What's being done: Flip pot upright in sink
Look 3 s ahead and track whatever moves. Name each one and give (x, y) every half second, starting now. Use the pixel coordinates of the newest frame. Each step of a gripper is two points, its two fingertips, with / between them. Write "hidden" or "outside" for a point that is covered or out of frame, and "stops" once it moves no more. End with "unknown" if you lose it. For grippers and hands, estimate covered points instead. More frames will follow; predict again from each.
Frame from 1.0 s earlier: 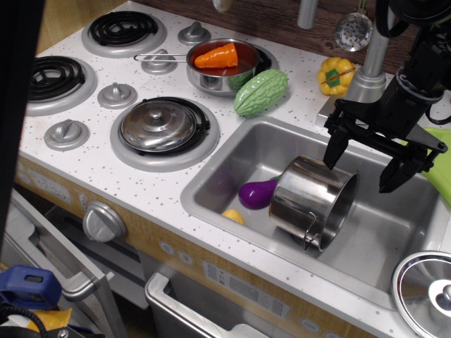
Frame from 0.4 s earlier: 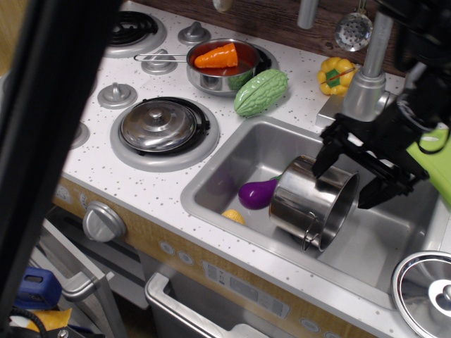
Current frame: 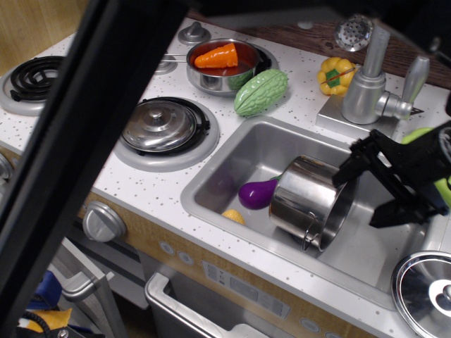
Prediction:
steel pot: (314, 204) (313, 202) (321, 199) (326, 199) (364, 210) (363, 202) (318, 193)
black robot gripper: (335, 184)/(371, 225) (312, 185)/(343, 219) (292, 192)/(309, 212) (294, 202)/(303, 211) (323, 200)/(333, 207) (318, 185)/(327, 192) (273, 179)/(283, 184)

